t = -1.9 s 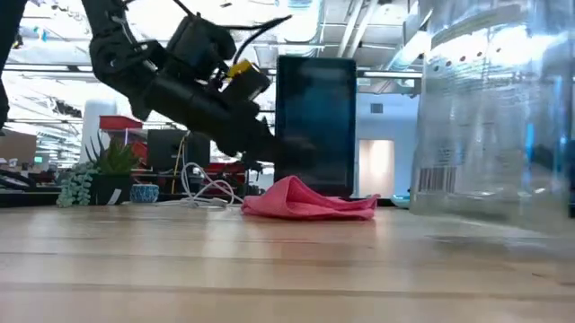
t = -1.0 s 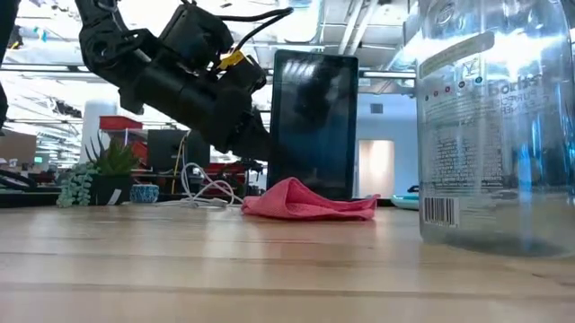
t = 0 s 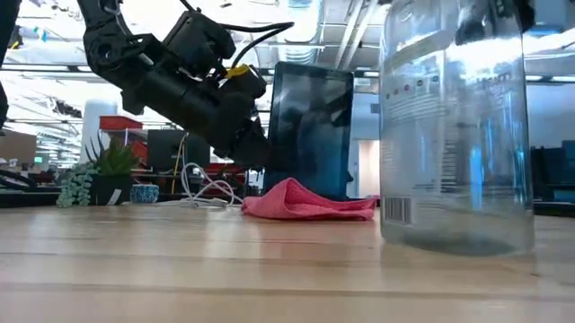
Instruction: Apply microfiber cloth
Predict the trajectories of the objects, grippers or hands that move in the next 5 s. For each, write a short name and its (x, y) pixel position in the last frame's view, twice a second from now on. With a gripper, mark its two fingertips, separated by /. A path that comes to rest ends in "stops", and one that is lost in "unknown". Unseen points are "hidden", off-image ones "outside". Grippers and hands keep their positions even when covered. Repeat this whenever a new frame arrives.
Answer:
black tablet: (308, 135) (307, 136) (307, 137) (306, 138) (306, 138) (306, 138) (306, 137) (301, 95) (294, 70) stops
clear spray bottle: (456, 111) (456, 112) (445, 110) (430, 110) (413, 110) (407, 110) (392, 109) (384, 109) stops
left gripper: (292, 170)/(286, 166) (291, 170)/(285, 167) (291, 171)/(285, 168) (290, 173)/(284, 170) (290, 173)/(284, 170) (290, 173)/(284, 170) (290, 172)/(283, 168) (291, 122)/(285, 121) (287, 96)/(281, 97) stops

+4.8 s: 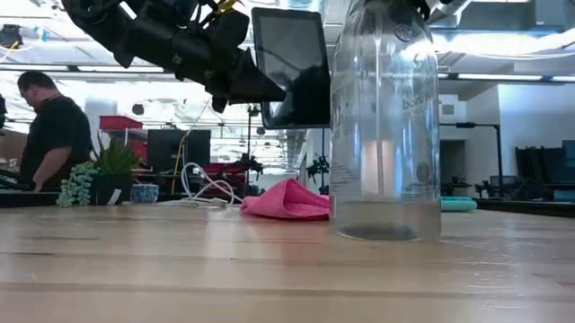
black tablet: (292, 69) (293, 66) (294, 64) (296, 61) (292, 75) (287, 90) (287, 94) (284, 99) (286, 110) (292, 124) (298, 138)
clear spray bottle: (385, 109) (385, 108) (386, 107) (386, 107) (400, 110) (414, 113) (416, 114) (435, 116) (461, 117) (481, 117) (501, 117)
left gripper: (286, 97)/(280, 98) (286, 96)/(281, 97) (287, 95)/(282, 95) (287, 93)/(282, 94) (281, 107)/(276, 107) (274, 120)/(270, 120) (273, 124)/(268, 123) (270, 128)/(265, 127) (272, 141)/(267, 139) (279, 158)/(273, 156) (286, 175)/(280, 172)
right gripper: (384, 4)/(401, 19) (385, 2)/(402, 17) (387, 1)/(403, 15) (388, 0)/(404, 13) (409, 18)/(415, 16) (429, 36)/(425, 18) (431, 36)/(408, 19) (427, 39)/(418, 36) outside outside outside

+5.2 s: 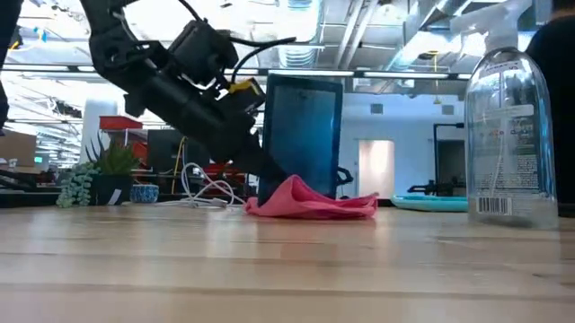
black tablet: (300, 144) (296, 143) (292, 143) (291, 143) (286, 134) (271, 109) (257, 97) (247, 114) (246, 115) (252, 107) (259, 111)
pink microfiber cloth: (309, 202) (306, 202) (302, 201) (300, 201) (293, 201) (283, 202) stops
left gripper: (288, 182)/(282, 179) (284, 180)/(278, 176) (279, 178)/(274, 174) (277, 177)/(271, 173) (271, 167)/(265, 163) (255, 138)/(250, 136) (241, 125)/(237, 123) (232, 143)/(227, 140) (231, 144)/(226, 142) (239, 136)/(234, 134) (244, 142)/(240, 140)
right gripper: outside outside outside (344, 110)/(350, 108) (361, 136)/(367, 134) (370, 163)/(375, 161) (334, 176)/(340, 174) (314, 174)/(319, 172) (278, 163)/(285, 163) (255, 162)/(267, 159) (260, 163)/(272, 161)

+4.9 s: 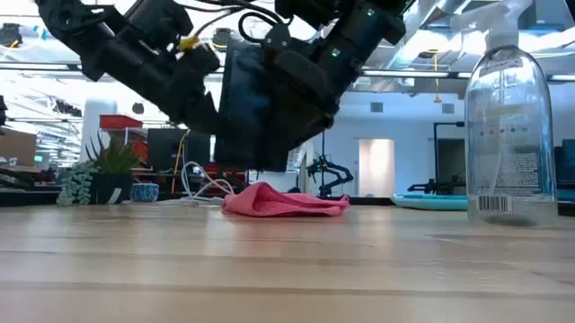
black tablet: (257, 107) (265, 128) (270, 133) (274, 126) (267, 136) (256, 126) (238, 118) (227, 118) (222, 127) (238, 92) (242, 82)
pink microfiber cloth: (283, 203) (285, 203) (286, 203) (286, 203) (286, 203) (286, 203) (286, 203) (281, 202) (316, 167) (277, 109) (263, 106)
left gripper: (243, 137)/(238, 135) (252, 162)/(247, 159) (254, 166)/(249, 163) (258, 158)/(252, 155) (252, 168)/(247, 165) (240, 151)/(236, 148) (226, 139)/(221, 137) (217, 138)/(212, 136) (212, 146)/(207, 144) (228, 108)/(223, 109) (231, 93)/(226, 94)
right gripper: (257, 160)/(270, 158) (274, 175)/(282, 172) (287, 186)/(292, 183) (287, 186)/(292, 183) (279, 179)/(287, 177) (259, 168)/(274, 167) (253, 179)/(277, 181) (262, 199)/(283, 199) (295, 148)/(308, 146) (251, 98)/(261, 95) (238, 94)/(247, 91)

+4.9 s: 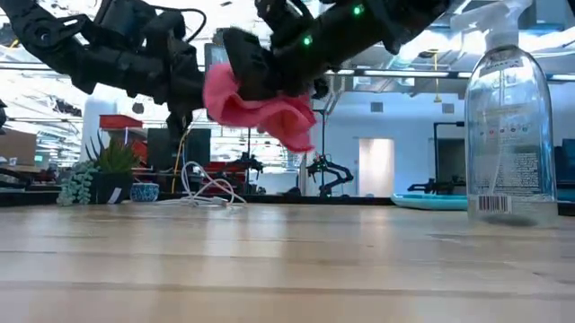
black tablet: (242, 83) (242, 75) (242, 70) (242, 70) (241, 72) (242, 79) stops
pink microfiber cloth: (261, 106) (274, 103) (272, 100) (272, 89) (277, 74) (270, 64) (269, 80) (270, 69) (260, 64) (251, 71) (254, 53)
right gripper: (236, 94)/(245, 92) (250, 93)/(258, 89) (246, 91)/(255, 87) (245, 80)/(253, 77) (248, 66)/(256, 63) (245, 60)/(253, 57) (246, 74)/(255, 71) (246, 61)/(255, 58) (241, 56)/(249, 54) (236, 61)/(245, 60) (237, 44)/(246, 43)

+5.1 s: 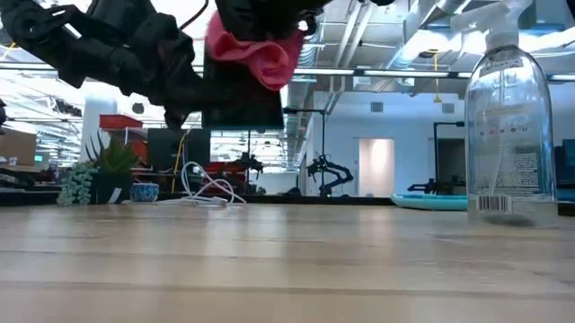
black tablet: (242, 81) (241, 77) (241, 78) (241, 78) (240, 79) (239, 81) (240, 80) (244, 71) (243, 69) stops
pink microfiber cloth: (255, 49) (246, 72) (243, 70) (241, 68) (242, 63) (247, 60) (254, 59) (254, 58) (256, 60) (277, 34) (264, 69)
right gripper: (237, 40)/(246, 39) (228, 66)/(238, 65) (226, 65)/(236, 64) (223, 63)/(233, 62) (222, 58)/(232, 57) (226, 55)/(236, 54) (234, 54)/(243, 53) (233, 52)/(243, 51) (235, 56)/(245, 55) (249, 34)/(259, 32) (239, 62)/(249, 60)

